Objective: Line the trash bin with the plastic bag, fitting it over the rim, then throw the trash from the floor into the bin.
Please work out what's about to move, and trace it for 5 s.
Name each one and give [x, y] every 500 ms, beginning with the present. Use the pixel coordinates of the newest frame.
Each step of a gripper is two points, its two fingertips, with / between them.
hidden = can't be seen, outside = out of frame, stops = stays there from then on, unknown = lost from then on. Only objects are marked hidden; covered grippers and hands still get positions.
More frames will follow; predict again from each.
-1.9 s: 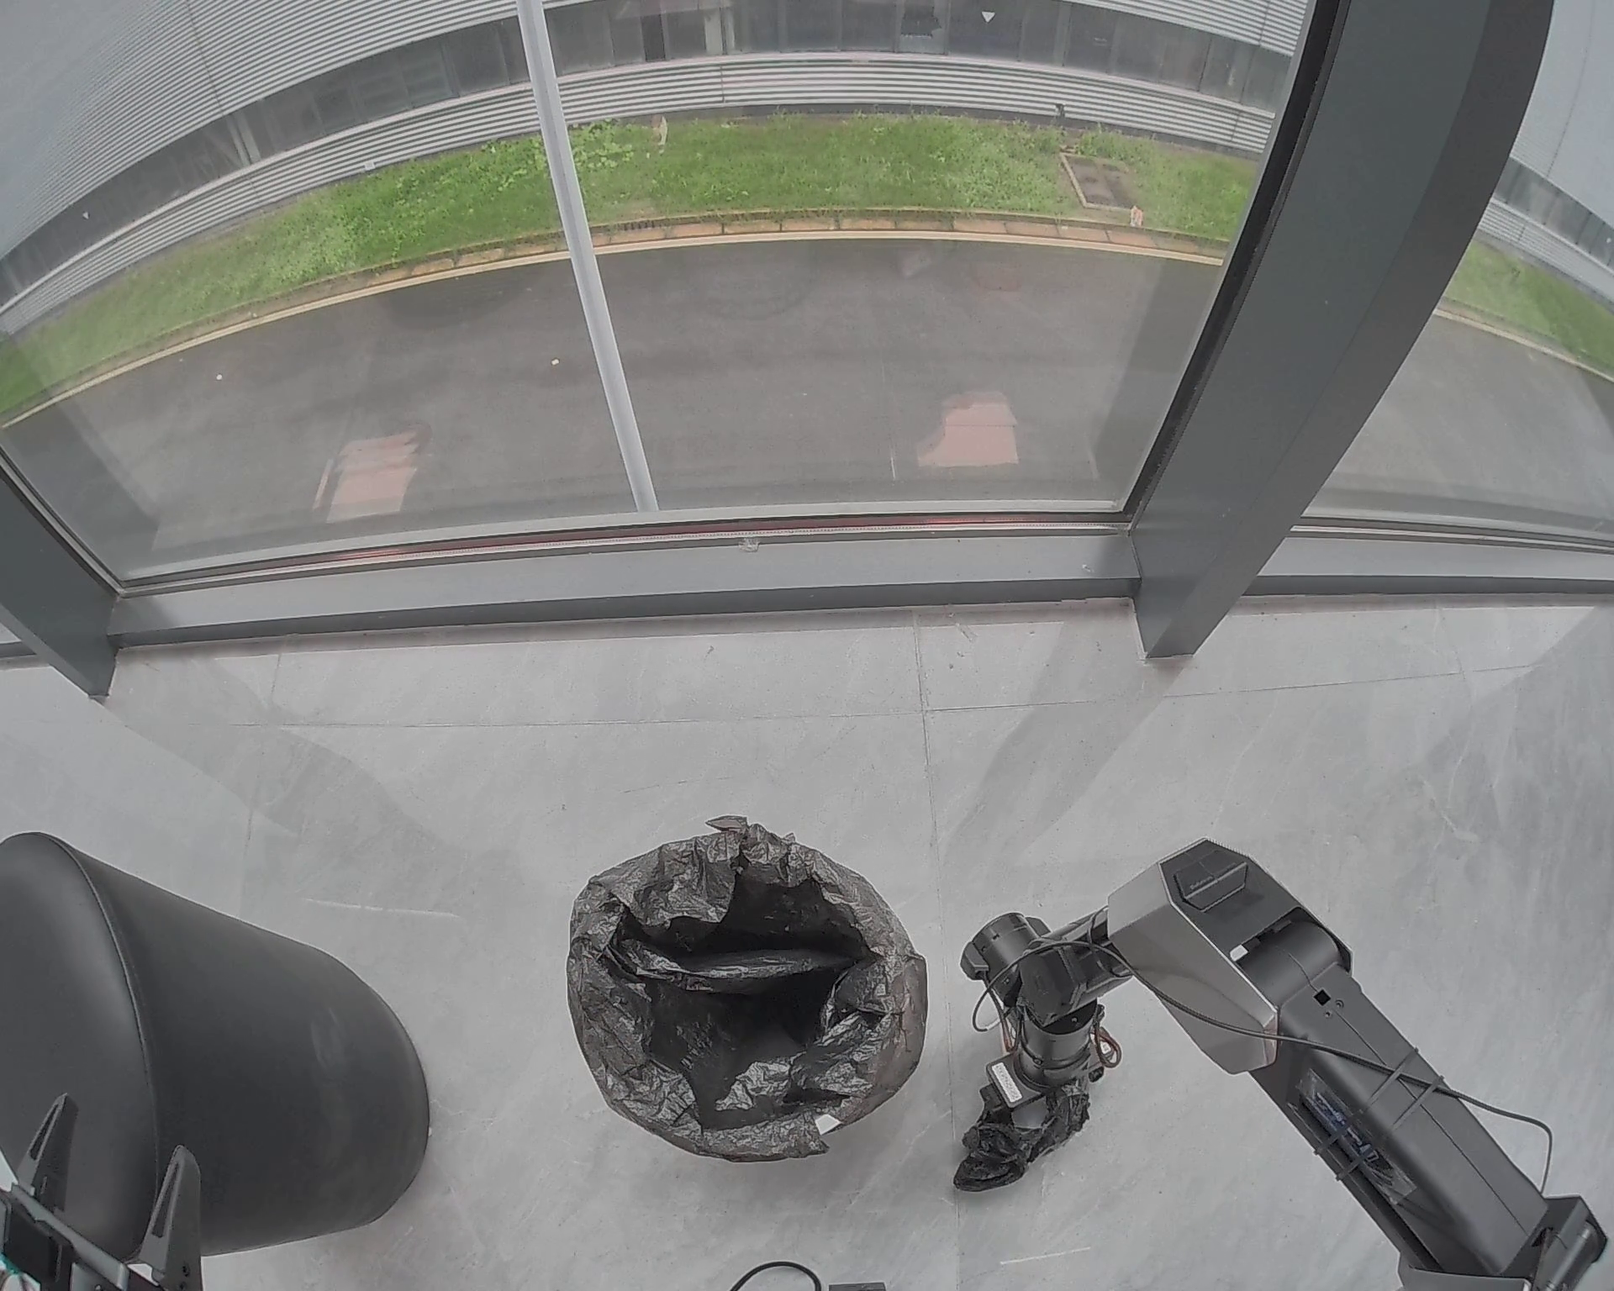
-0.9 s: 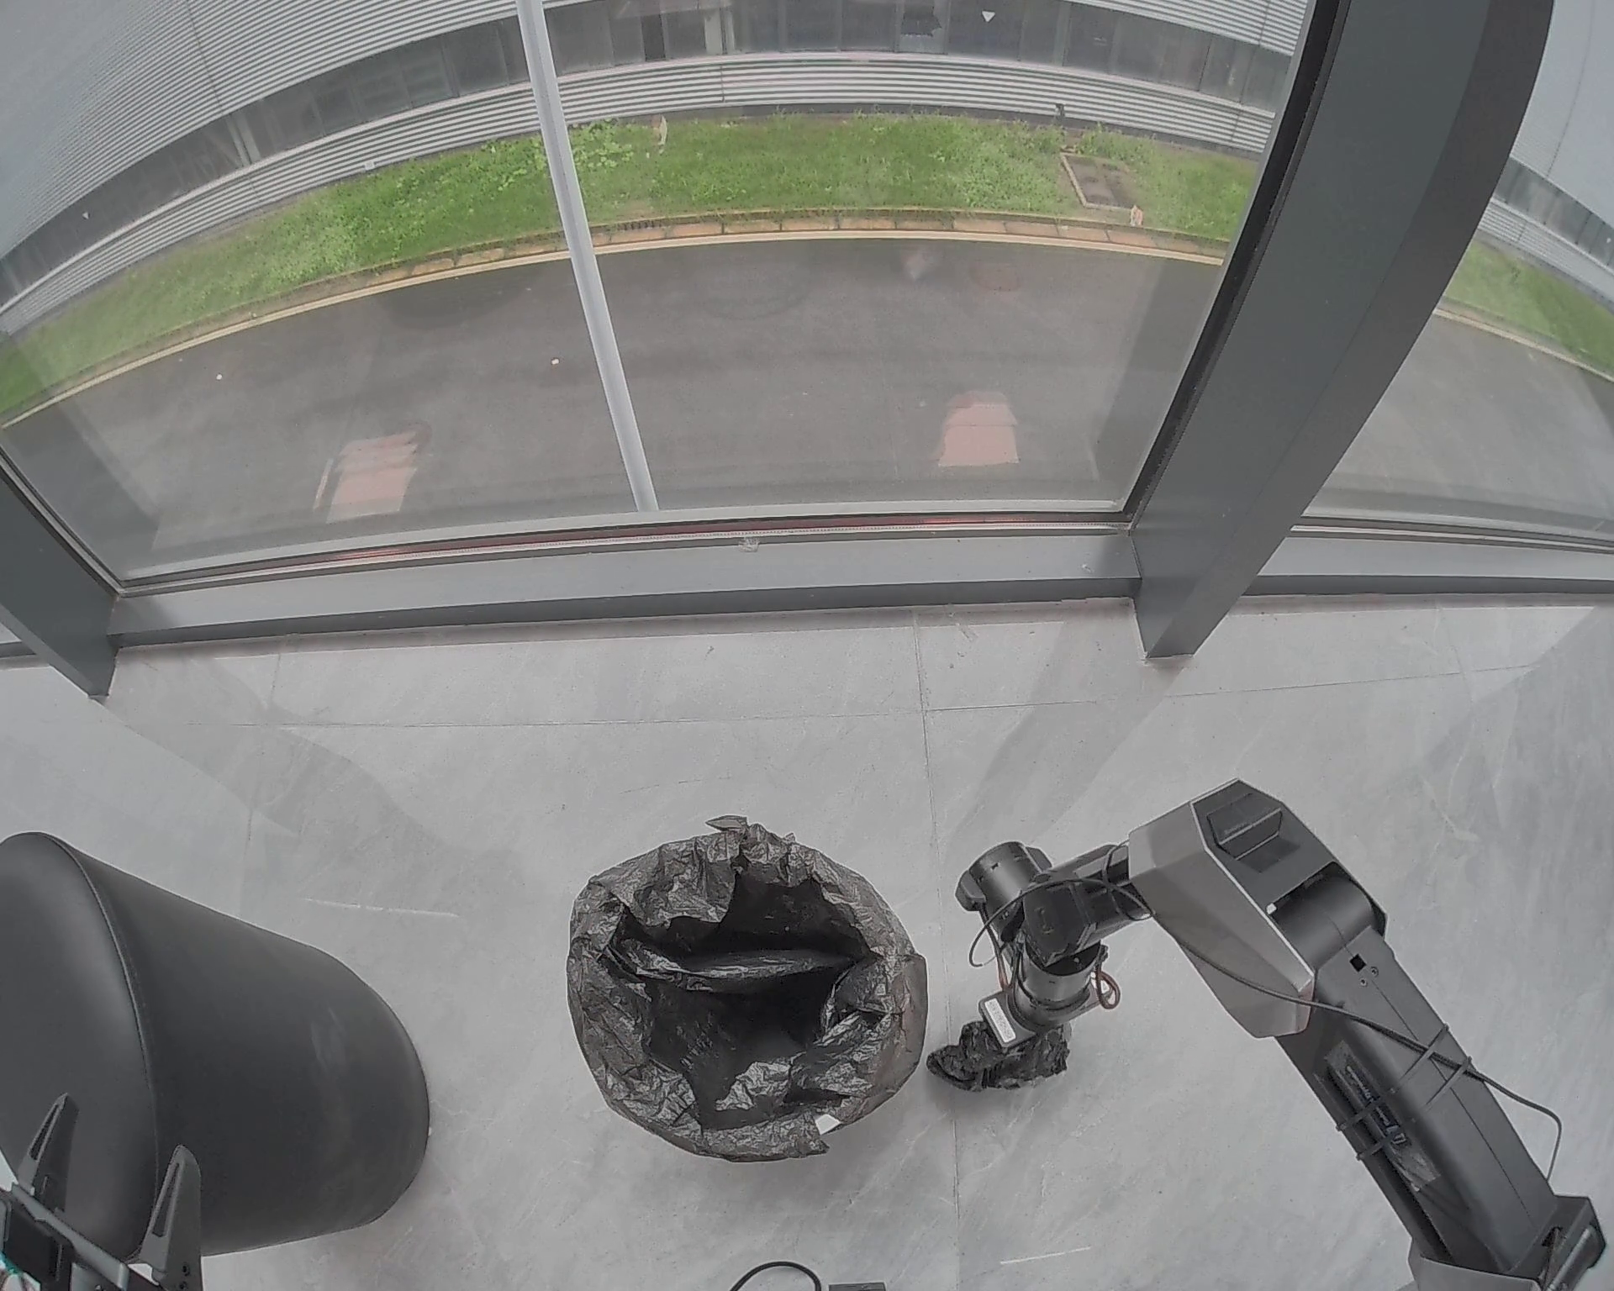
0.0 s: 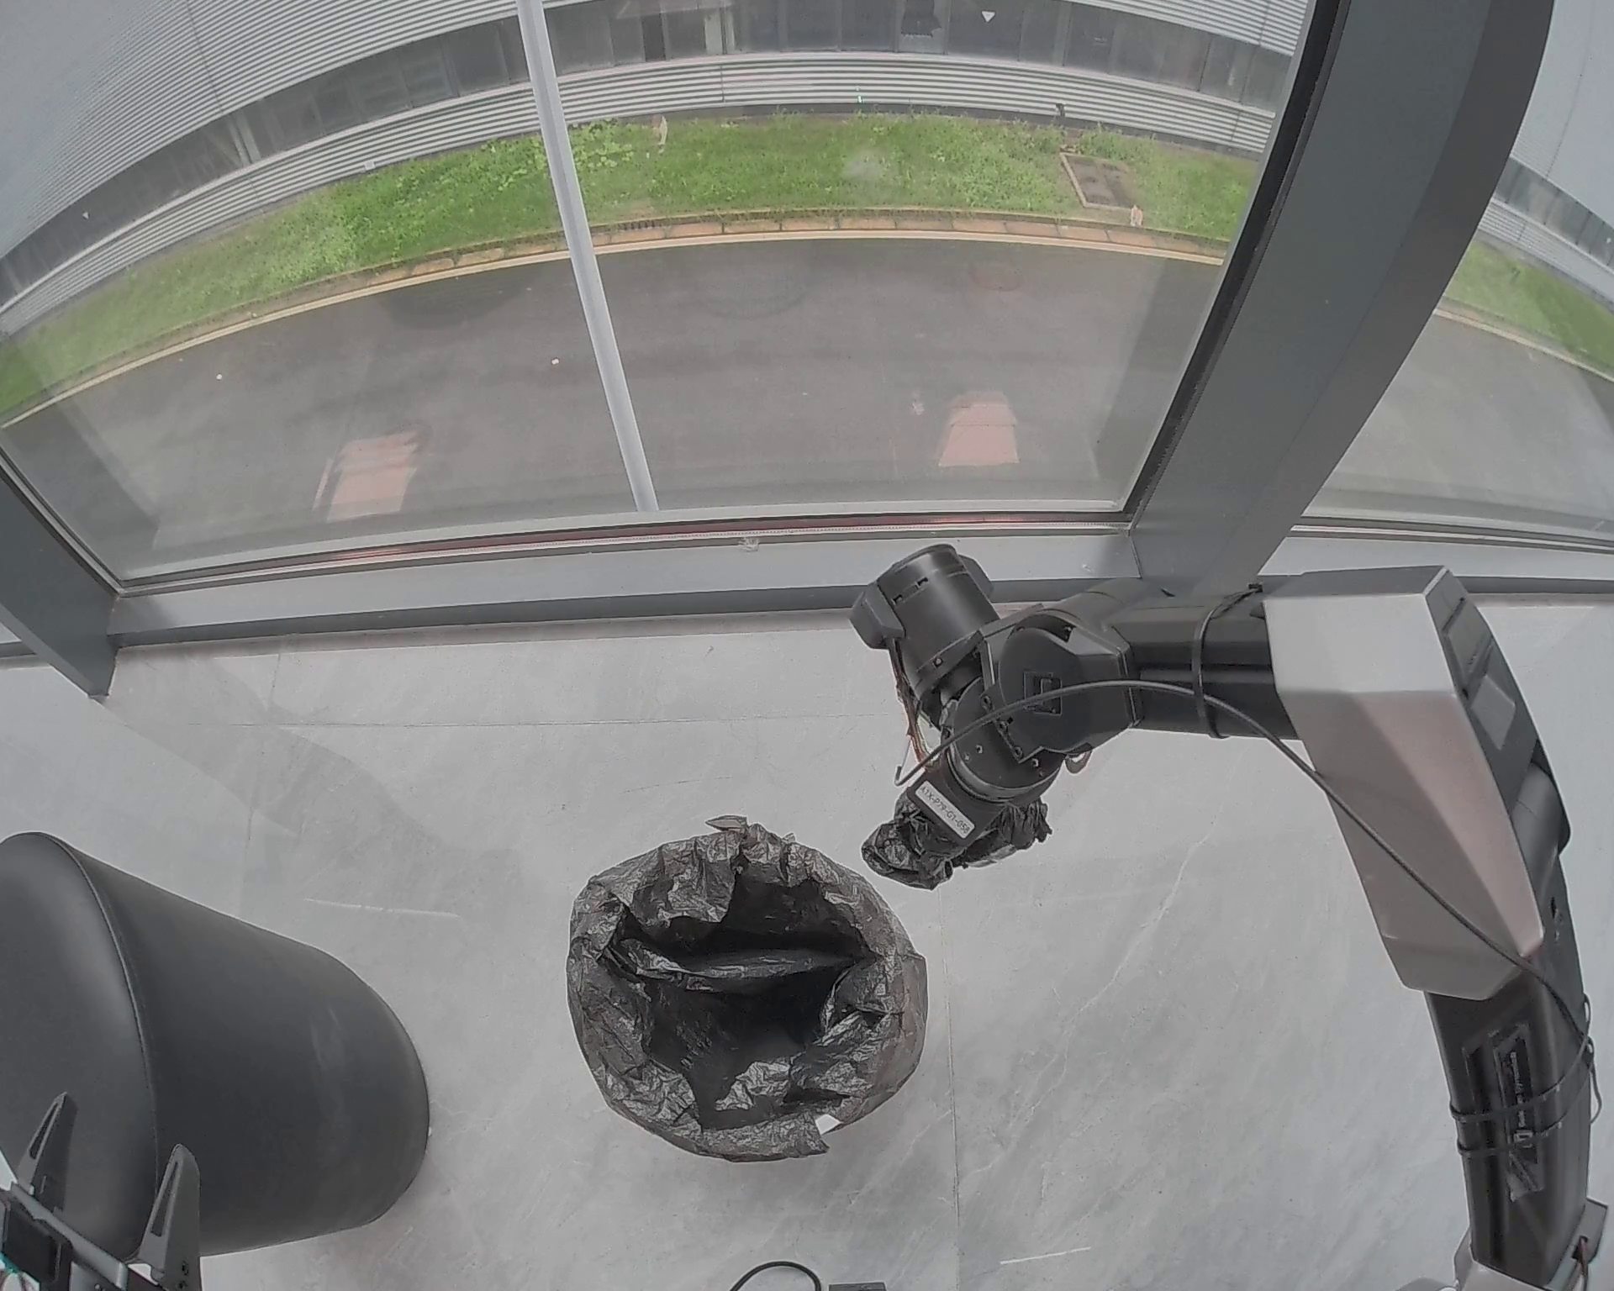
crumpled black plastic trash: [953, 837] [770, 892] [731, 955] [730, 998] [737, 1011] [744, 1021] [749, 1028] [754, 1034] [755, 1035] [757, 1036] hidden
robot's right gripper: [980, 777]/[993, 763] [818, 786]/[832, 767] [740, 927]/[751, 908] [718, 930]/[729, 914] [715, 949]/[726, 934] [728, 966]/[738, 951] [731, 972]/[741, 957] [724, 989]/[751, 950] [696, 1004]/[769, 905] [683, 991]/[757, 888] [644, 955]/[727, 855]

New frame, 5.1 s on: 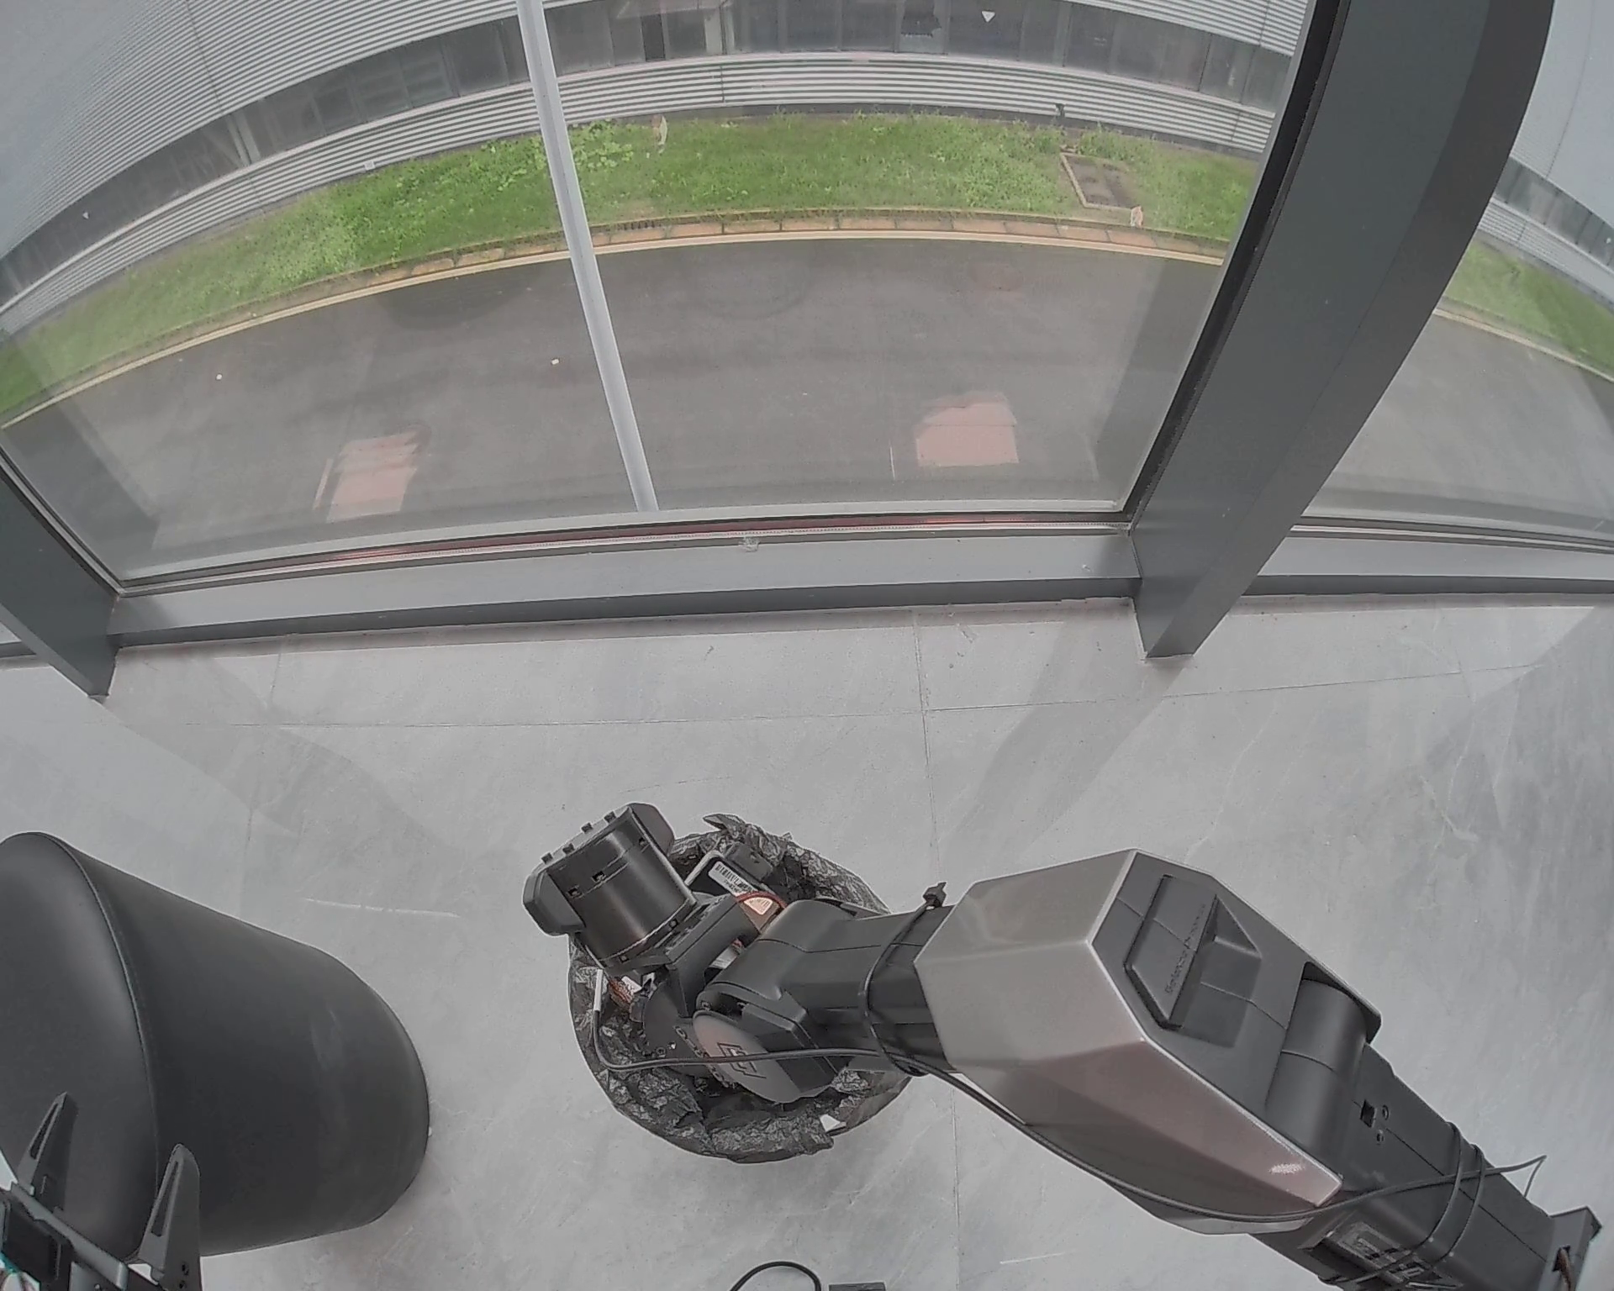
robot's right gripper: [644, 956]/[727, 856] [651, 948]/[715, 869] [680, 915]/[683, 911] [780, 983]/[782, 977] [745, 960]/[748, 955] [688, 934]/[691, 929] [710, 930]/[714, 926] [720, 936]/[724, 932] [726, 935]/[729, 932] [733, 946]/[736, 942] [750, 957]/[753, 954]

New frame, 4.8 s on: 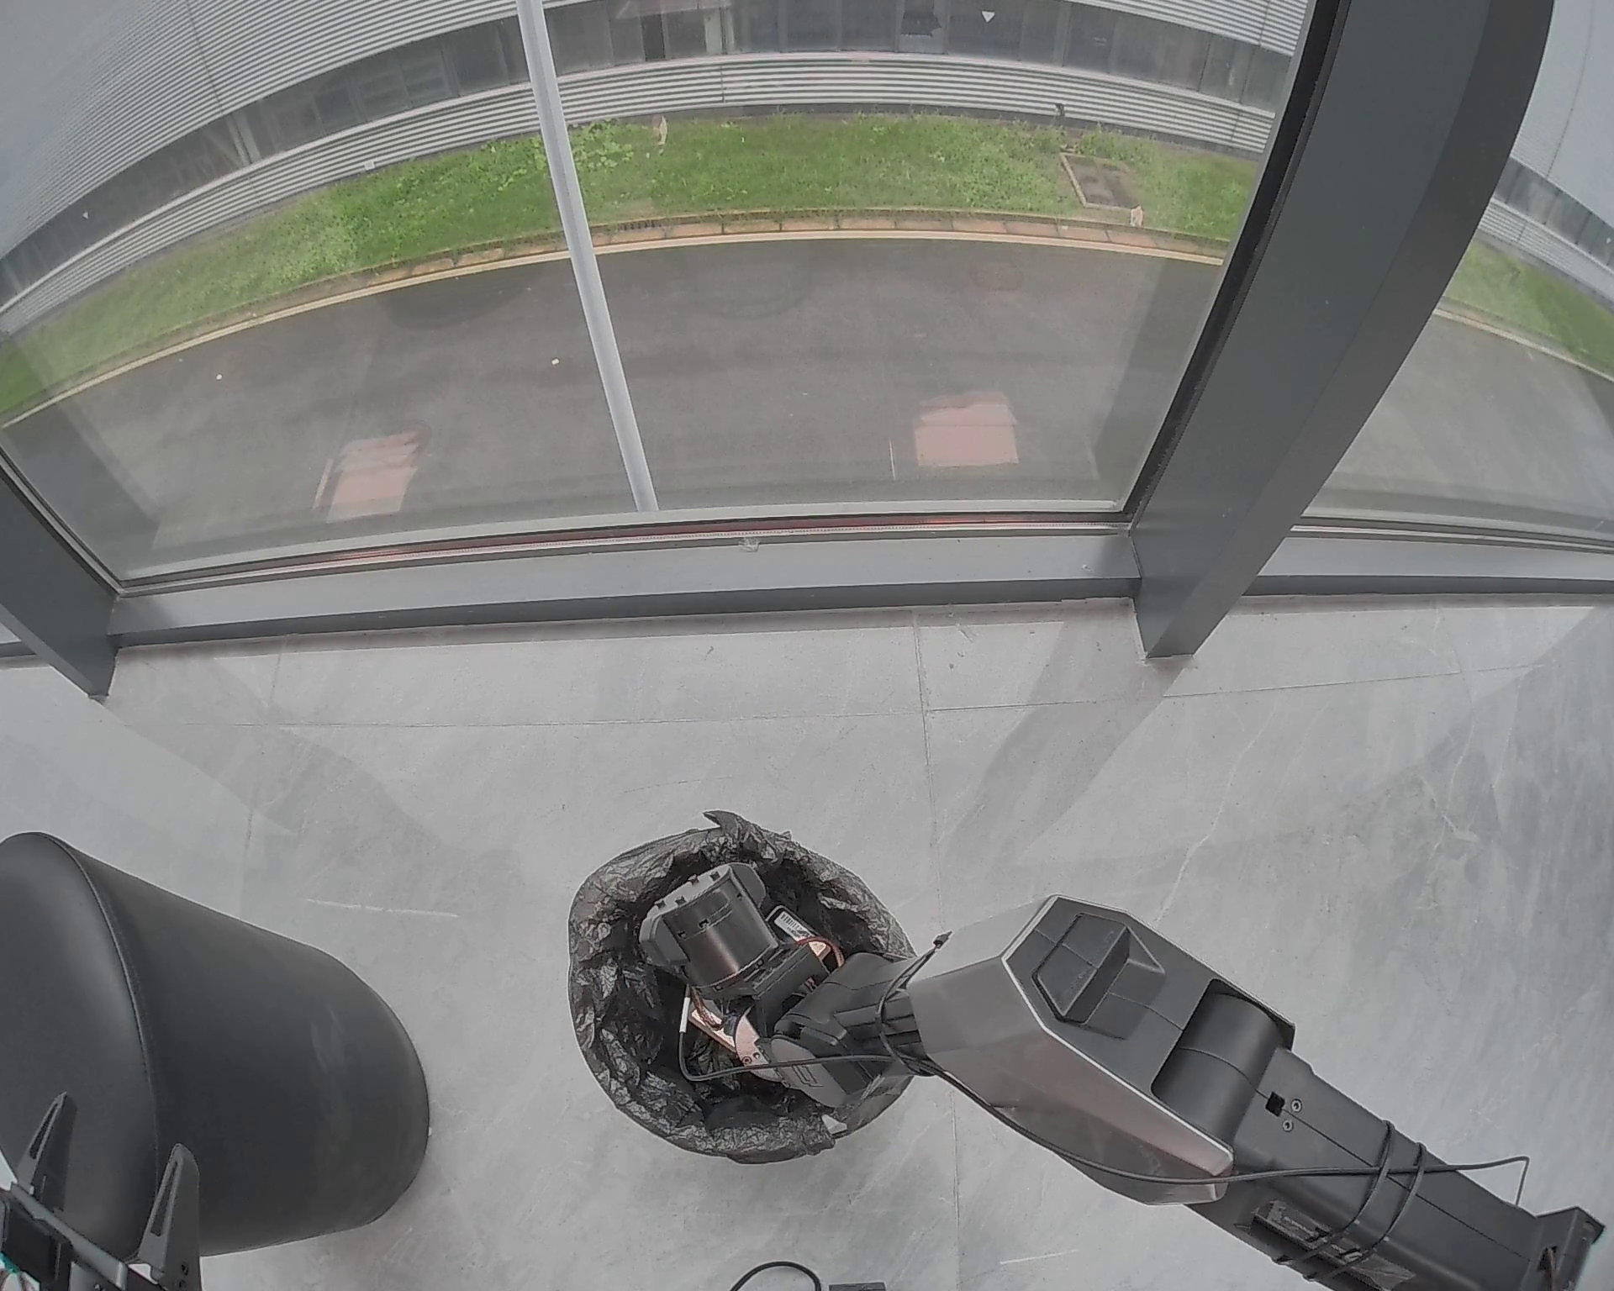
robot's right gripper: [743, 951]/[747, 948] [761, 962]/[765, 958] [767, 963]/[770, 959] [735, 946]/[738, 942] [726, 1004]/[729, 1000] [786, 1054]/[789, 1050] [792, 1044]/[795, 1040] [764, 960]/[767, 957] [748, 893]/[752, 889] [733, 776]/[738, 771] [695, 666]/[701, 660]

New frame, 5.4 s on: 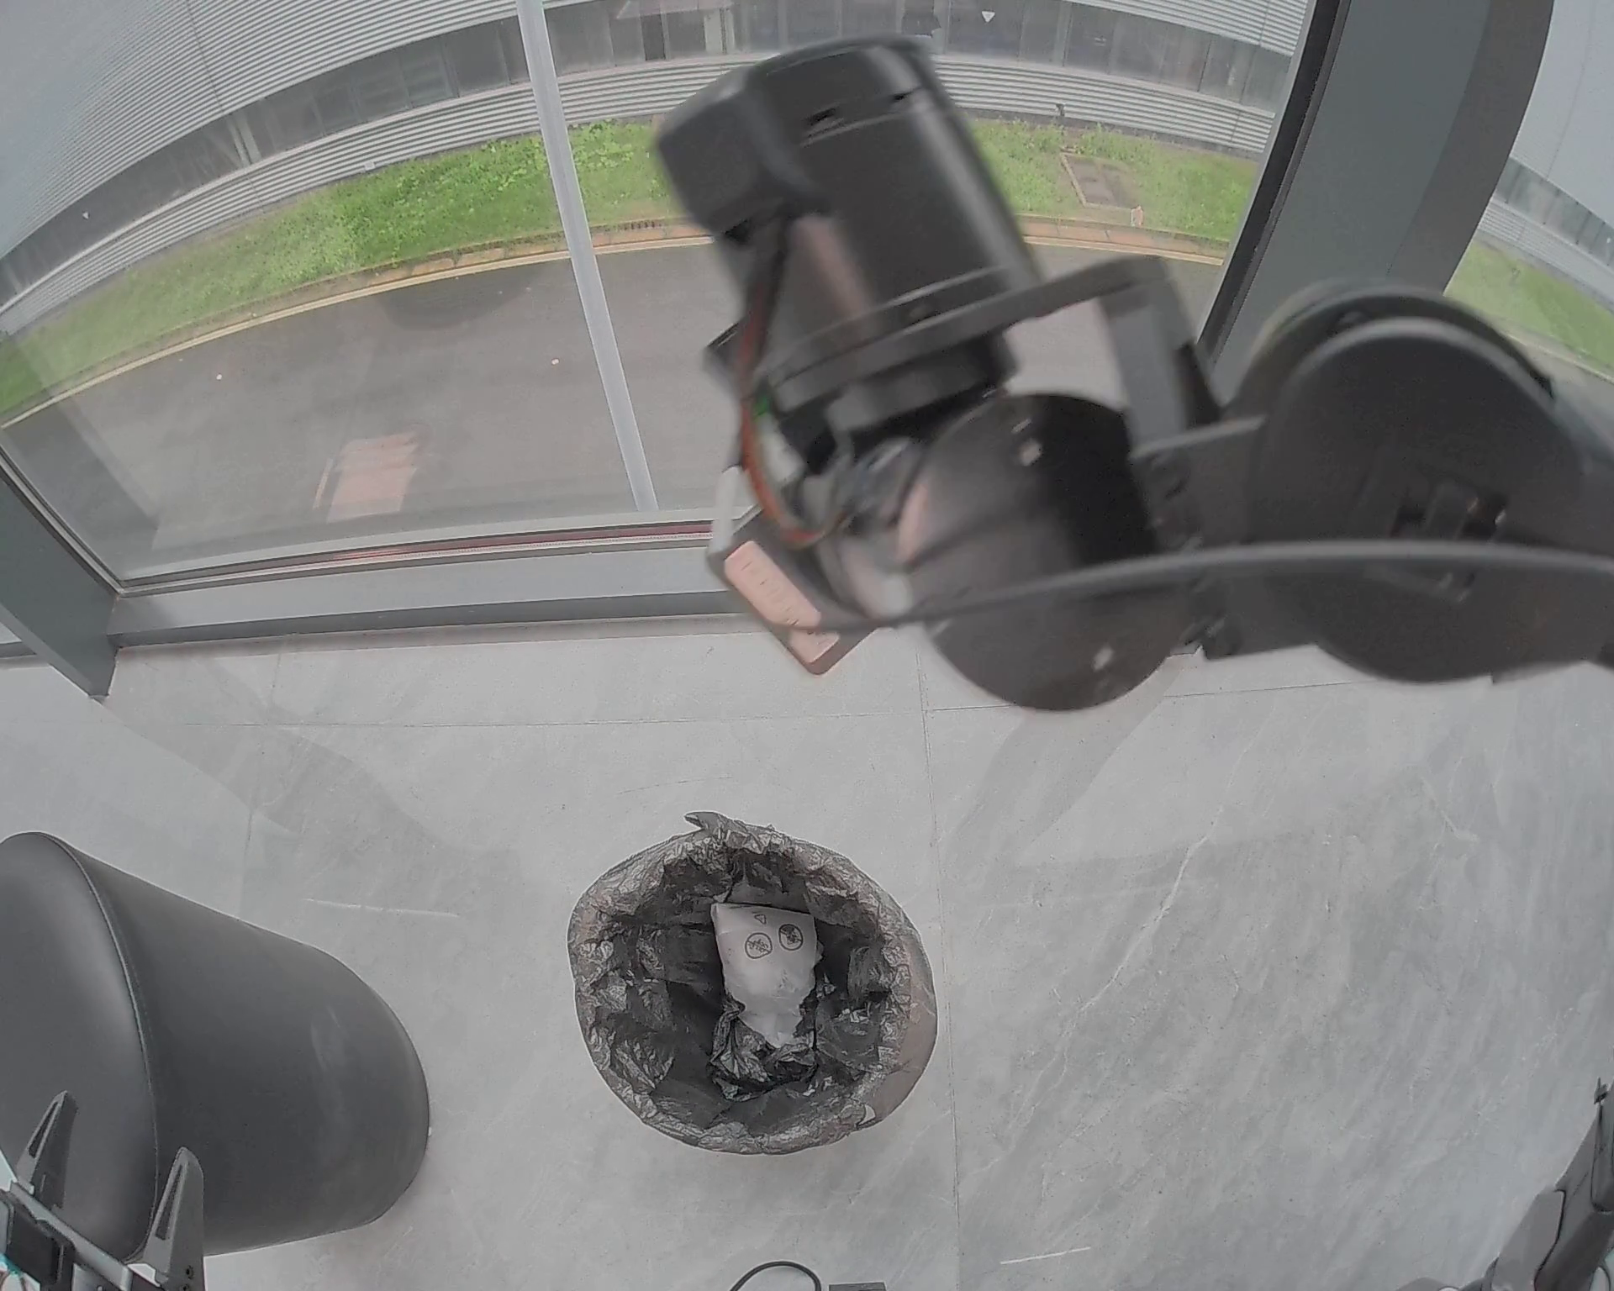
robot's right gripper: [842, 486]/[849, 480] [1246, 366]/[1252, 361] [1319, 397]/[1437, 312] [1499, 482]/[1591, 380] outside outside outside stops

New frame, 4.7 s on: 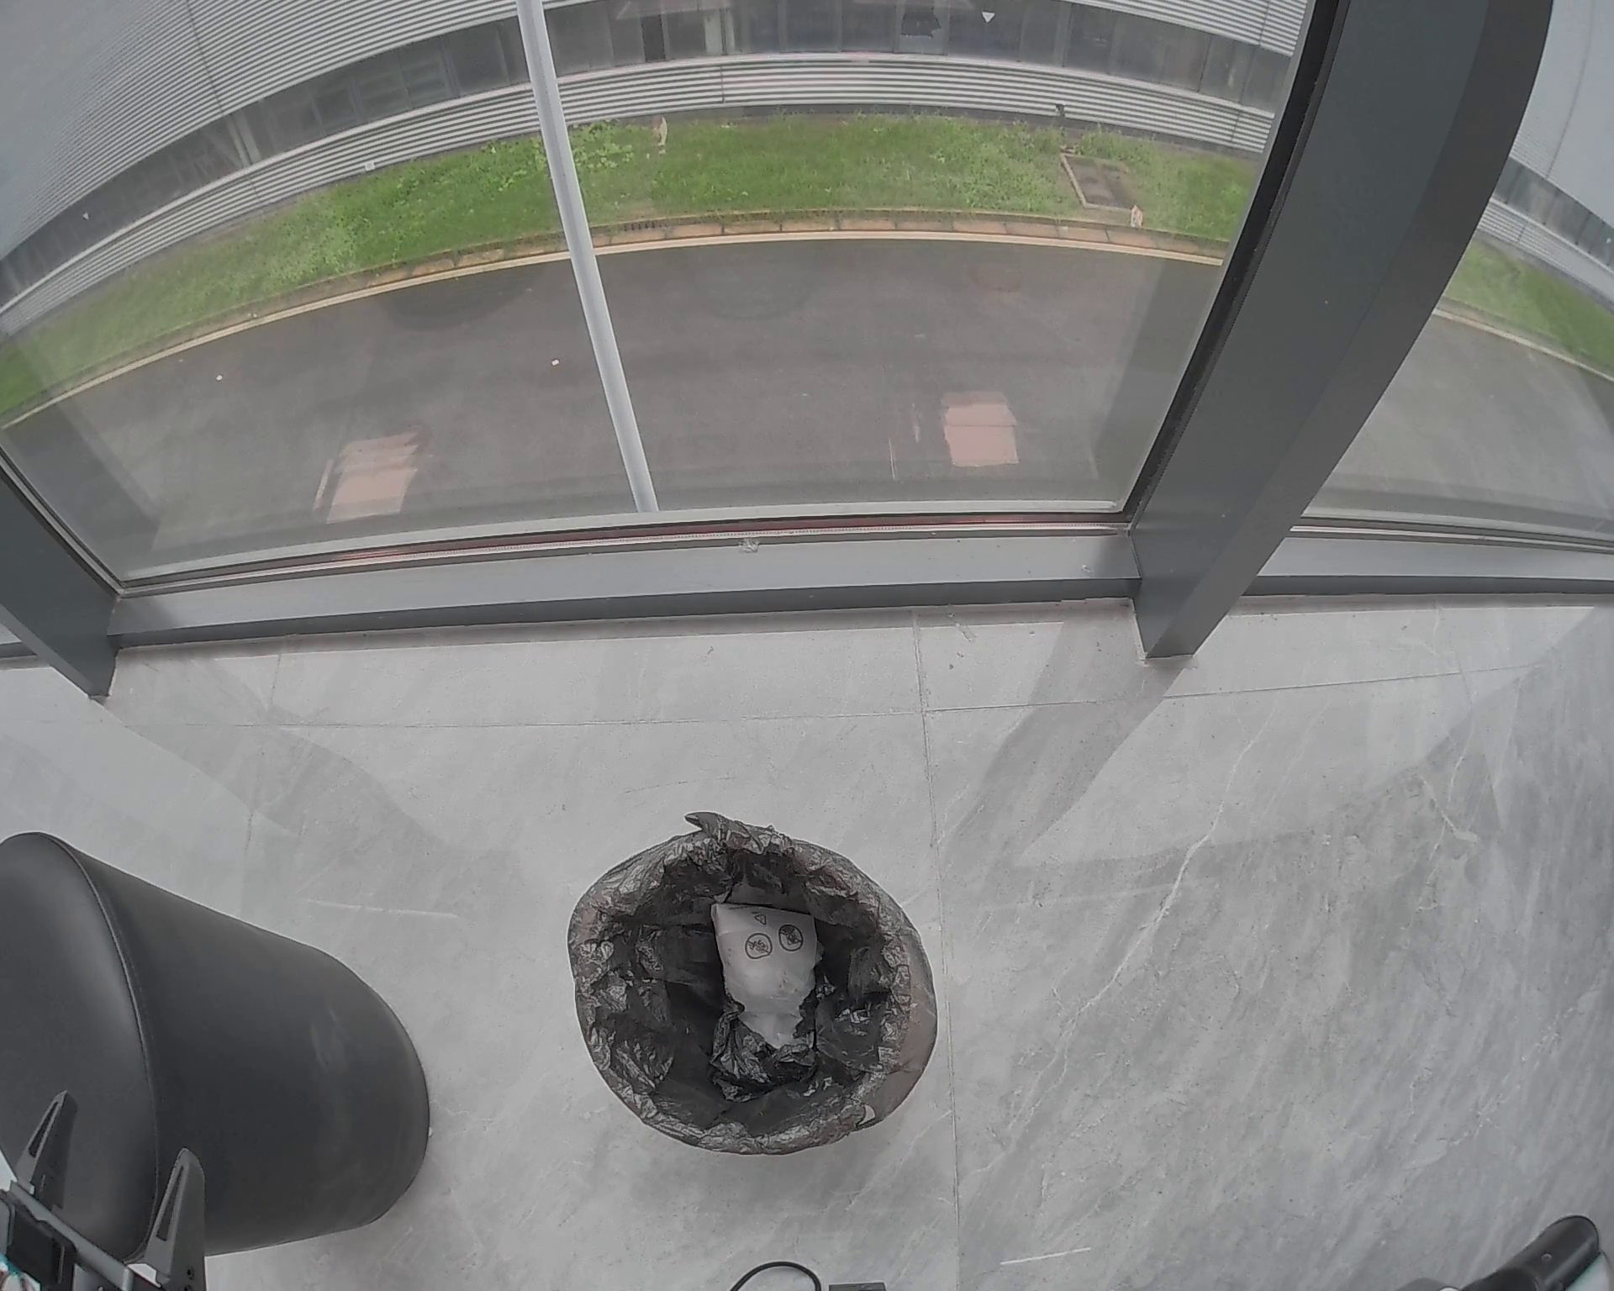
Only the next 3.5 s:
robot's right gripper: outside outside outside outside [1546, 1056]/outside [1547, 1056]/outside [1520, 1086]/[1609, 1019] [1520, 1086]/[1609, 1019]

